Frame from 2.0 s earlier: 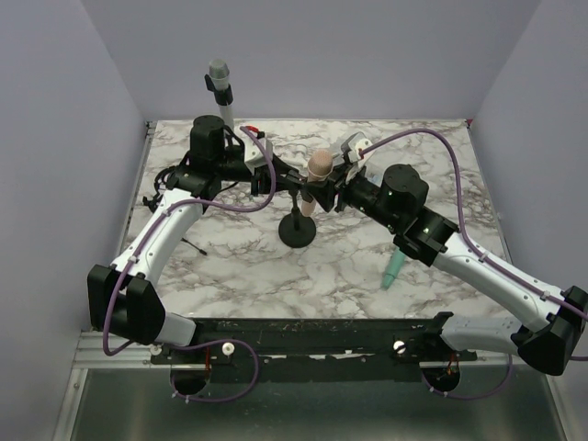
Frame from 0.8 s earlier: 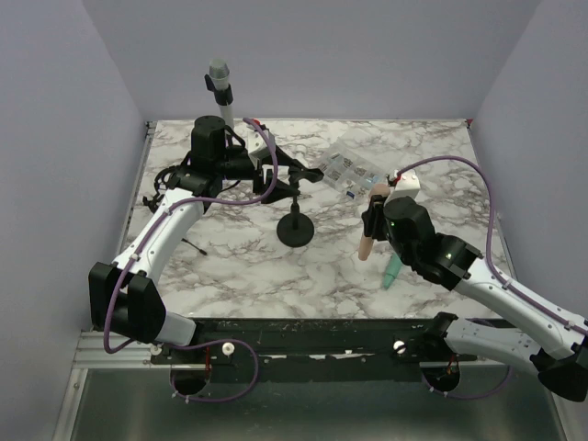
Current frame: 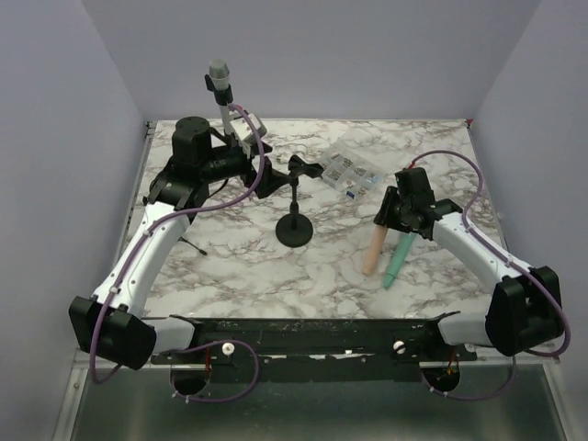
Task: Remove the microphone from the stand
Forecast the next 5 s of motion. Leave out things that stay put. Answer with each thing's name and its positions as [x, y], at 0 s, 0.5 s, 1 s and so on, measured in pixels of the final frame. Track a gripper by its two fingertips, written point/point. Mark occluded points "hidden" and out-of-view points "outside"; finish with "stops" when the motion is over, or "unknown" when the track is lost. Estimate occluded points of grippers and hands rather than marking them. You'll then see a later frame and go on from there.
green microphone: [401, 253] [401, 253] [401, 253] [401, 253] [404, 255] [412, 259] [416, 261] [418, 261] [413, 259] [409, 257] [409, 256]
robot's left gripper: [274, 150]/[292, 178] [260, 167]/[282, 194] [256, 172]/[279, 198] [253, 169]/[277, 195] [255, 171]/[279, 193] [271, 159]/[289, 161] [287, 167]/[299, 164] [294, 166]/[299, 165] [294, 177]/[300, 177] [293, 189]/[299, 188] [280, 190]/[300, 190]
robot's right gripper: [378, 220]/[390, 224] [379, 227]/[390, 232] [382, 230]/[393, 235] [382, 233]/[393, 238] [379, 230]/[396, 237] [375, 213]/[400, 222] [376, 201]/[400, 209] [375, 201]/[400, 209] [375, 203]/[399, 210] stops

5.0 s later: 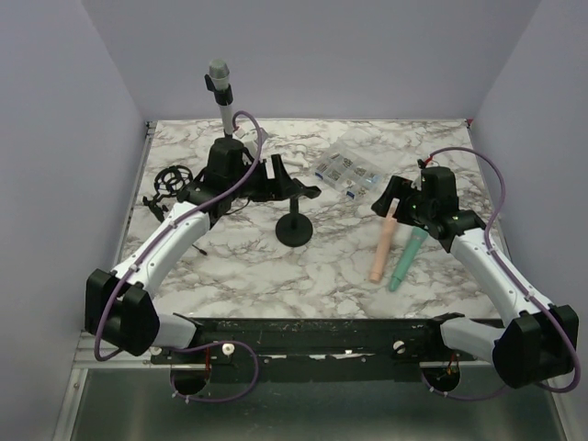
black stand with clip holder: [296, 215] [296, 215] [296, 215] [296, 215] [296, 215] [296, 213] [286, 207] [256, 187] [221, 171] [212, 170] [202, 168]
robot's left gripper: [279, 190]/[300, 190] [276, 190]/[300, 201] [287, 193]/[308, 204] [290, 187]/[306, 194] [288, 186]/[307, 196] [293, 192]/[300, 196] [287, 186]/[294, 191] [245, 166]/[253, 169] [204, 151]/[213, 152] [186, 143]/[194, 142] [178, 143]/[189, 141]

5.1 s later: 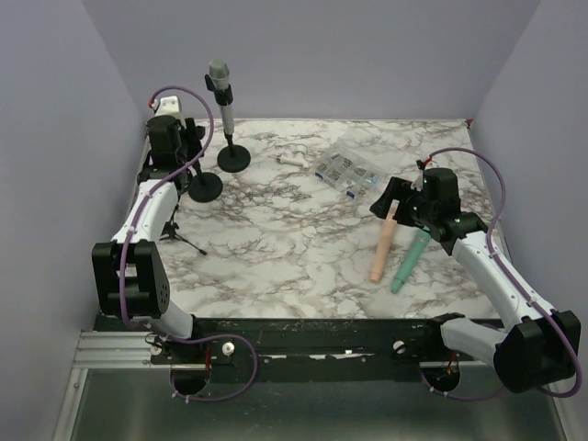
silver microphone: [222, 95] [222, 95] [222, 95] [228, 104] [237, 117] [245, 130] [265, 157] [279, 177] [282, 180] stops
black stand with ring holder: [229, 131] [229, 131] [229, 131] [234, 140] [241, 152] [248, 165] [268, 190] [282, 207] stops
robot's left gripper: [175, 144]/[194, 140] [173, 114]/[208, 113] [206, 105]/[239, 108] [203, 89]/[231, 90] [211, 91]/[226, 91] [235, 120]/[250, 123] [262, 152]/[276, 157] [272, 178]/[288, 182] [268, 178]/[295, 181] [264, 178]/[300, 191] [223, 187]/[261, 196]
robot's right gripper: [372, 207]/[397, 214] [372, 208]/[397, 214] [373, 206]/[397, 213] [372, 206]/[397, 213] [373, 207]/[397, 214] [373, 207]/[398, 213] [371, 210]/[396, 216] [364, 214]/[388, 218] [350, 217]/[375, 218] [335, 202]/[363, 201] [293, 184]/[323, 176]

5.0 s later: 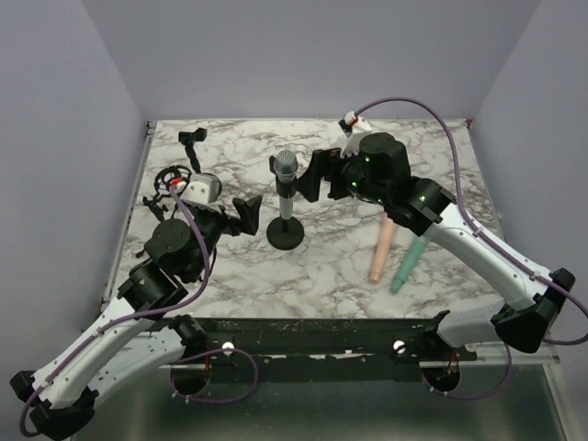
silver microphone: [286, 182] [286, 182] [287, 184] [291, 189] [294, 196] [292, 202] stops
black stand with ring holder: [285, 209] [285, 209] [284, 211] [284, 214] [281, 220] [278, 226] stops
robot's left gripper: [224, 187]/[261, 196] [217, 194]/[255, 202] [217, 194]/[254, 201] [232, 191]/[264, 199] [243, 176]/[265, 196] [259, 171]/[267, 202] [272, 173]/[271, 204] [277, 177]/[277, 210] [278, 182]/[280, 212] [282, 183]/[282, 214] [282, 189]/[282, 207]
robot's right gripper: [294, 184]/[324, 176] [268, 171]/[296, 162] [271, 171]/[290, 164] [278, 184]/[294, 172] [282, 199]/[289, 182] [282, 207]/[285, 189] stops

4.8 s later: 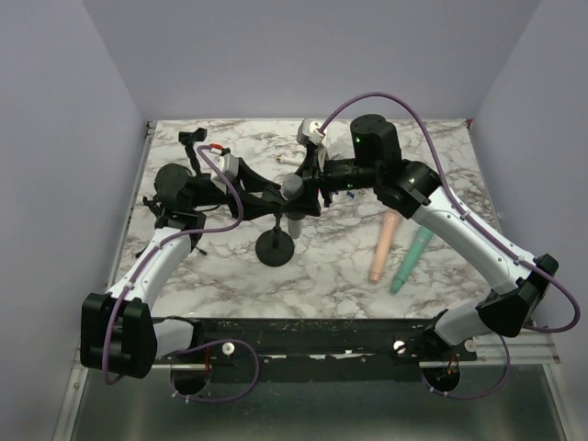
silver microphone: [294, 204] [294, 204] [295, 209] [296, 201] [297, 191] [320, 190] [351, 202] [367, 218] [367, 240] [367, 253] [370, 254]
black stand with ring holder: [277, 228] [277, 229] [281, 239] [283, 240] [284, 241] [285, 240] [285, 237] [284, 235] stops
robot's left gripper: [282, 190]/[282, 206] [282, 190]/[282, 207] [282, 185]/[282, 219] [285, 200]/[283, 219] [285, 204]/[285, 215] [285, 202]/[285, 216] [282, 201]/[285, 217] [282, 196]/[289, 213] [274, 189]/[287, 214] [267, 175]/[286, 205] [274, 174]/[295, 204]
robot's right gripper: [280, 208]/[283, 190] [281, 205]/[285, 187] [281, 209]/[285, 191] [283, 211]/[286, 193] [282, 197]/[286, 178] [299, 158]/[310, 139] [376, 134]/[396, 127] [357, 201]/[376, 201] [358, 223]/[374, 226] stops

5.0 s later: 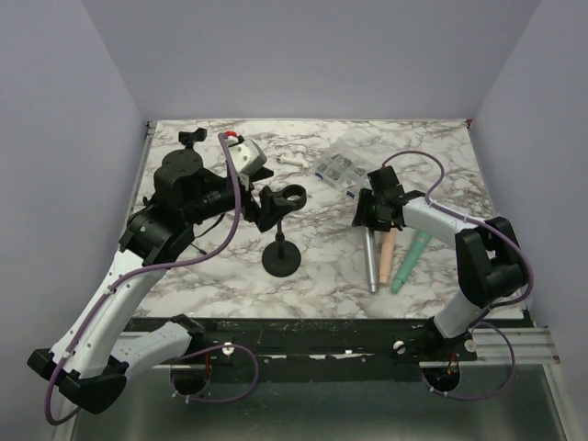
black stand with ring holder: [282, 232] [282, 232] [282, 233] [282, 236] [283, 243] [279, 237] [264, 207] [237, 155] stops
robot's left gripper: [274, 174]/[295, 204] [275, 183]/[293, 212] [280, 189]/[290, 205] [285, 203]/[291, 214] [285, 212]/[294, 226] [277, 222]/[288, 235] [259, 186]/[274, 196] [232, 141]/[249, 147] [220, 124]/[248, 131] [191, 105]/[216, 107] [189, 131]/[199, 130]
robot's right gripper: [355, 224]/[371, 227] [352, 225]/[376, 229] [351, 202]/[377, 206] [353, 200]/[380, 203] [355, 204]/[382, 207] [356, 207]/[383, 210] [357, 209]/[384, 212] [358, 209]/[384, 211] [358, 212]/[385, 215] [360, 210]/[387, 213] [365, 205]/[392, 209]

